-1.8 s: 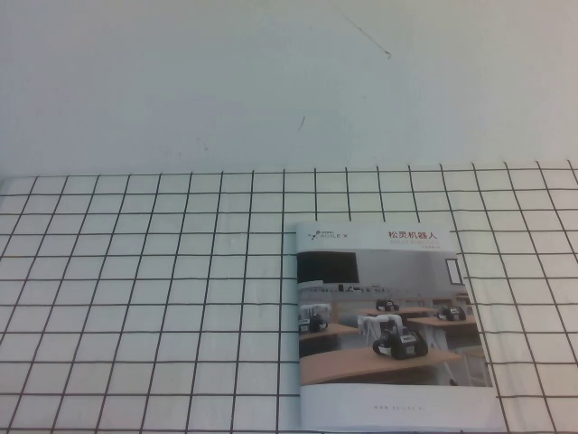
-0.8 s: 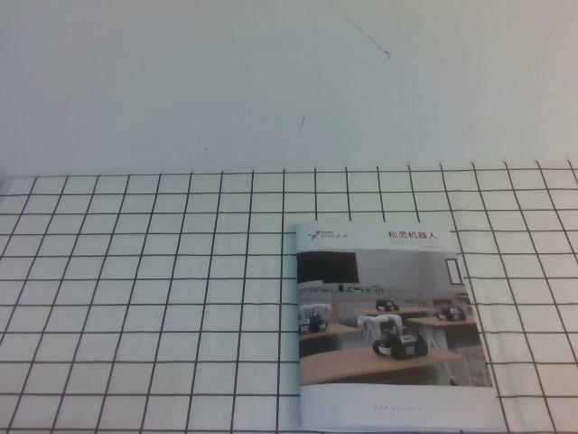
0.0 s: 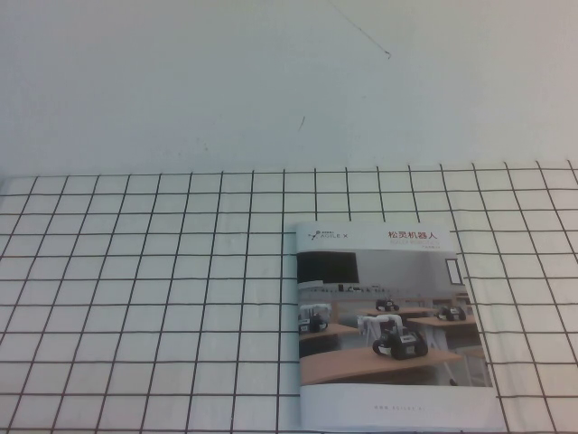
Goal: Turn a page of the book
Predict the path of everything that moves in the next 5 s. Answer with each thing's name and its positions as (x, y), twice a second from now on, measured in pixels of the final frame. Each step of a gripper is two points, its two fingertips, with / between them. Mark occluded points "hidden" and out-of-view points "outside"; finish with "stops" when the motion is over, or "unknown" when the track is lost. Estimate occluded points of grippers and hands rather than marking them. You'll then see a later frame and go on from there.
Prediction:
robot's left gripper: outside outside outside outside outside (13, 157)/(14, 157) (160, 212)/(160, 212) (239, 269)/(239, 269) (315, 303)/(315, 303) (306, 317)/(306, 317) (311, 332)/(311, 332)
robot's right gripper: outside outside outside outside outside outside outside (530, 281)/(532, 281) (494, 312)/(505, 311) (478, 307)/(500, 309) (465, 312)/(485, 314)

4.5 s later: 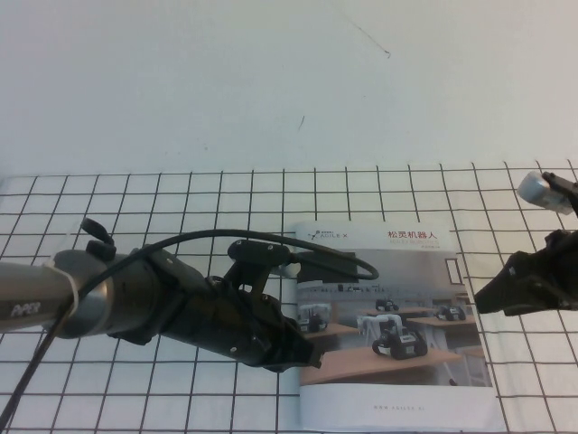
white booklet with robot photo cover: (395, 324) (396, 324) (396, 324) (396, 322) (395, 317) (392, 311) (392, 310) (392, 310) stops
robot's left gripper: (306, 317)/(306, 317) (311, 332)/(311, 332) (313, 333)/(313, 333) (314, 333)/(314, 333) (314, 333)/(314, 333) (314, 334)/(314, 334) (314, 333)/(314, 333) (310, 320)/(310, 320) (337, 269)/(337, 269) (495, 337)/(495, 337) (471, 369)/(471, 369)
robot's right gripper: (478, 307)/(500, 309) (465, 312)/(485, 314) (453, 318)/(474, 317) (453, 316)/(473, 315) (433, 298)/(449, 298) (413, 260)/(419, 261) (376, 274)/(381, 271) (376, 275)/(381, 271) (371, 253)/(376, 253) (369, 237)/(374, 240) (370, 240)/(375, 241)

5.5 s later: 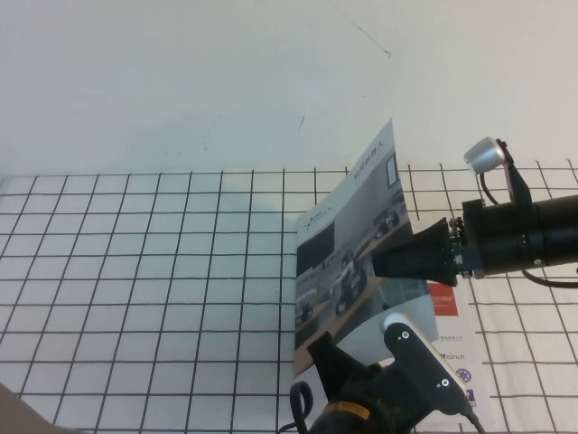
white booklet with robot photo cover: (388, 304) (385, 303) (382, 303) (370, 301) (344, 295) (318, 290) (306, 291) (297, 303) (277, 330) (273, 327) (269, 324)
robot's left gripper: (408, 335)/(408, 335) (404, 332)/(404, 332) (396, 324)/(396, 324) (392, 319)/(392, 319) (342, 269)/(342, 269) (227, 267)/(227, 267) (239, 288)/(239, 288) (236, 324)/(236, 324) (205, 357)/(205, 357) (188, 248)/(188, 248) (187, 226)/(187, 226)
robot's right gripper: (376, 271)/(379, 264) (401, 197)/(402, 184) (480, 240)/(480, 240) (429, 345)/(429, 345) (433, 358)/(433, 358) (434, 360)/(434, 360) (433, 368)/(433, 368) (431, 331)/(431, 331) (427, 289)/(427, 289) (487, 207)/(487, 207) outside

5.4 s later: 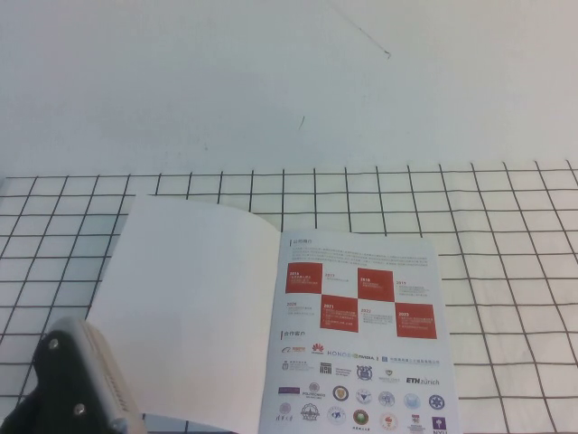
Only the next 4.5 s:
robot's left gripper: (213, 417)/(213, 417) (126, 299)/(126, 299) (90, 303)/(90, 303) (80, 306)/(80, 306) outside outside stops

